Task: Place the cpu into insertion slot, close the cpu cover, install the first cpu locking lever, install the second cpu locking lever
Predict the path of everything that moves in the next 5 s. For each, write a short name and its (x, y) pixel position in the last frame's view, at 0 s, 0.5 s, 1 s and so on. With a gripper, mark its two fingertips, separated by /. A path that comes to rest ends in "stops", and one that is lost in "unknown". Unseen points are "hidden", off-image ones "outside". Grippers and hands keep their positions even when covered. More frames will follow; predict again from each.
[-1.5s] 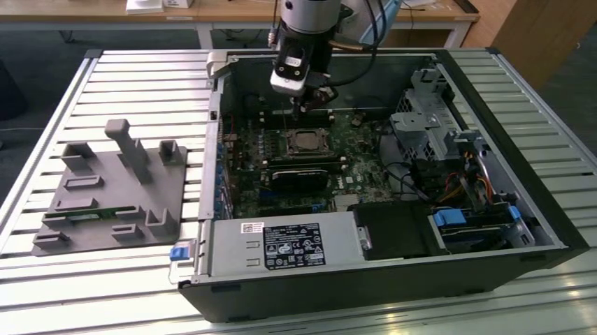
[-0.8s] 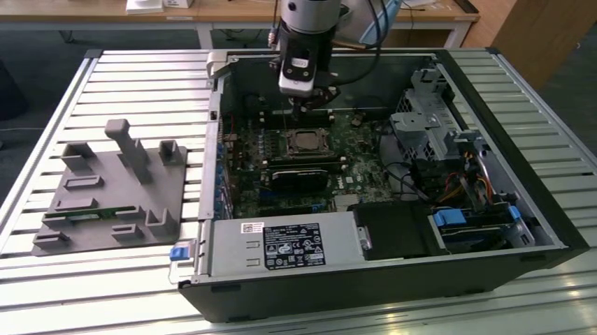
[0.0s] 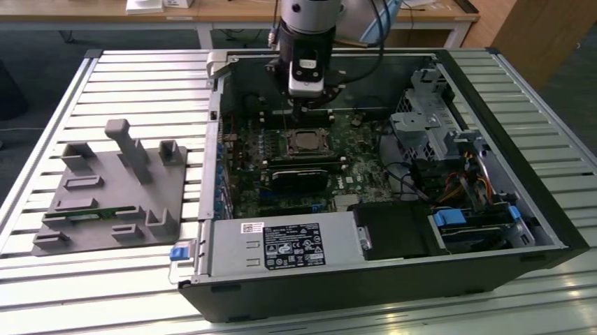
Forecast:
gripper: (299, 123)/(298, 123) (298, 124)/(298, 123) (298, 124)/(298, 124) (298, 124)/(298, 124) (298, 124)/(298, 124) (298, 125)/(297, 125) (298, 126)/(297, 126) (296, 124)/(296, 124) (296, 124)/(295, 124) (294, 125)/(294, 125) (287, 126)/(286, 126)

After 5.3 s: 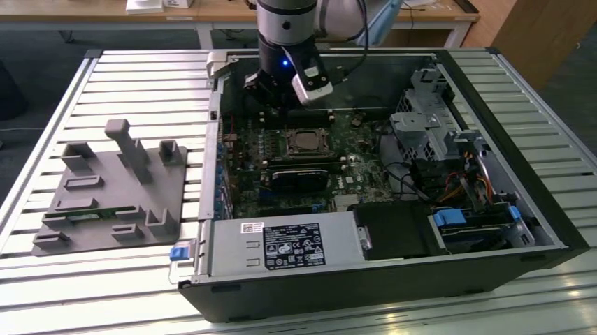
thin metal cpu locking lever: (285, 120) (285, 120) (285, 120) (285, 120) (285, 120) (285, 120) (285, 120) (287, 120) (294, 122) (301, 123) (302, 123)
gripper: (283, 127)/(283, 127) (281, 126)/(281, 126) (279, 124)/(279, 124) (278, 122)/(278, 122) (277, 120)/(277, 120) (277, 118)/(277, 118) (277, 116)/(277, 116) (280, 116)/(280, 116) (289, 116)/(288, 116) (294, 116)/(294, 116) (294, 113)/(293, 113)

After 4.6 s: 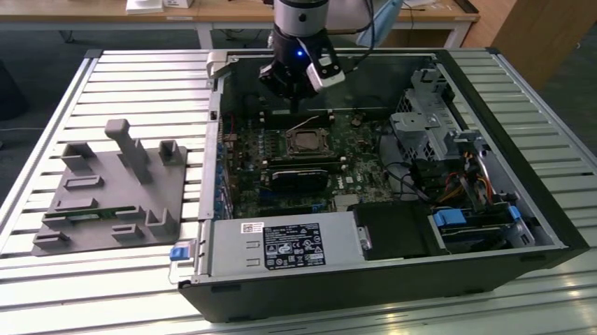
gripper: (294, 115)/(294, 115) (294, 114)/(293, 114) (294, 115)/(293, 115) (296, 117)/(296, 117) (298, 119)/(298, 119) (299, 120)/(299, 120) (302, 121)/(301, 121) (303, 121)/(303, 121) stops

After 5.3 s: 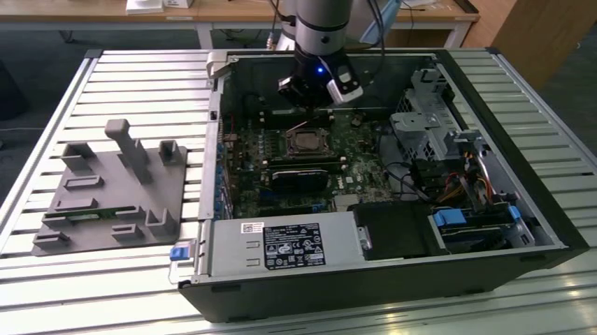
gripper: (308, 122)/(308, 122) (309, 123)/(309, 123) (310, 125)/(310, 125) (311, 127)/(311, 127) (311, 129)/(311, 129) (312, 130)/(311, 130) (312, 130)/(311, 130) (312, 130)/(312, 130) (312, 132)/(312, 132) stops

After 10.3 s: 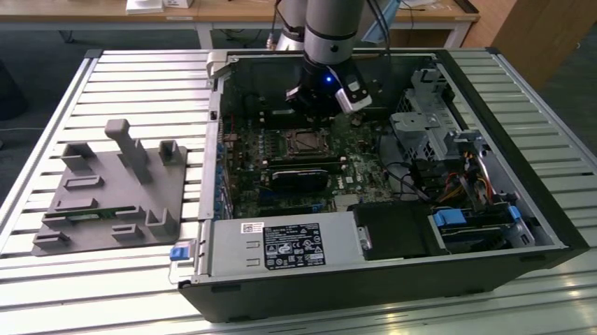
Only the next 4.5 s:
gripper: (315, 133)/(314, 133) (316, 126)/(315, 126) (316, 125)/(316, 125) (317, 129)/(316, 129) (317, 132)/(317, 132) (318, 134)/(318, 134) (319, 137)/(318, 137) (319, 141)/(319, 141) (320, 145)/(320, 145) (319, 146)/(319, 146)

